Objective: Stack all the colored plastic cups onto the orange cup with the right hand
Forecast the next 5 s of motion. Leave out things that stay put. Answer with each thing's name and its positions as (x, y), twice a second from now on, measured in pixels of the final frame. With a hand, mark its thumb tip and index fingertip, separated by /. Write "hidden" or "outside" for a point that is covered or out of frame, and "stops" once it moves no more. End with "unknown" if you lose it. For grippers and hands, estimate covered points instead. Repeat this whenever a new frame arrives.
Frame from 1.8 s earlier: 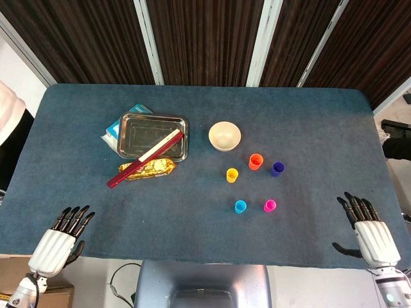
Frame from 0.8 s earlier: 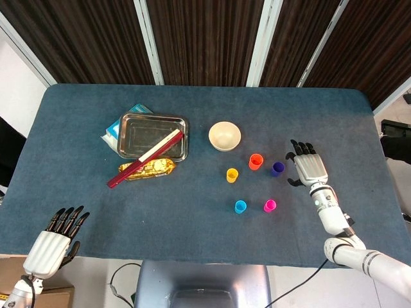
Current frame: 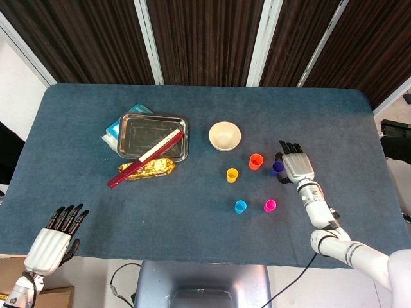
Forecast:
purple plastic cup: (277, 169) (277, 169) (272, 155) (259, 156) (256, 160) hidden (256, 160) stops
yellow plastic cup: (232, 175) (232, 175) (232, 175) (232, 175) (232, 175) (232, 175) (232, 175) (232, 175) (237, 170) (256, 154) (257, 159)
right robot hand: (277, 175)/(276, 160) (276, 176)/(275, 162) (269, 162)/(269, 148) (258, 162)/(258, 149) (258, 167)/(256, 139) (239, 180)/(232, 149) (232, 184)/(228, 166) (232, 182)/(229, 168) (235, 176)/(234, 163) (254, 160)/(255, 147) (257, 165)/(255, 142)

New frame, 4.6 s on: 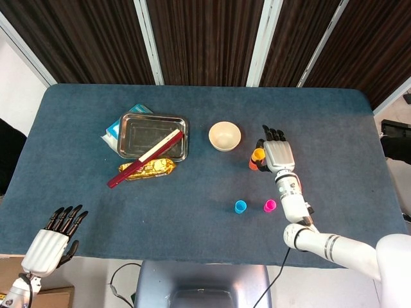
light blue plastic cup: (240, 207) (240, 207) (240, 207) (240, 207) (240, 207) (241, 202) (249, 181) (258, 154) (257, 156) stops
right robot hand: (256, 161)/(257, 148) (257, 166)/(254, 141) (246, 196)/(236, 166) (241, 212)/(230, 189) (240, 213)/(232, 199) (240, 208)/(236, 197) (247, 186)/(245, 175) (256, 160)/(256, 148) (256, 163)/(255, 145) (254, 174)/(250, 144) (266, 210)/(255, 185)

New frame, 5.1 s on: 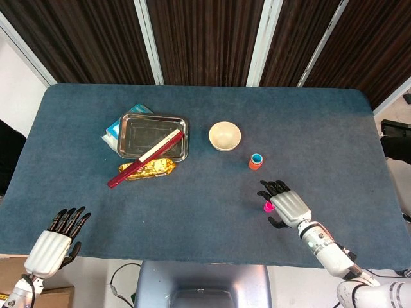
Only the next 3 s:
pink plastic cup: (270, 206) (270, 206) (270, 206) (269, 199) (267, 169) (264, 153) (260, 155)
right robot hand: (269, 218)/(258, 194) (272, 212)/(265, 196) (271, 210)/(266, 199) (270, 203)/(267, 192) (267, 174)/(266, 162) (263, 158)/(264, 146) (260, 160)/(260, 149)

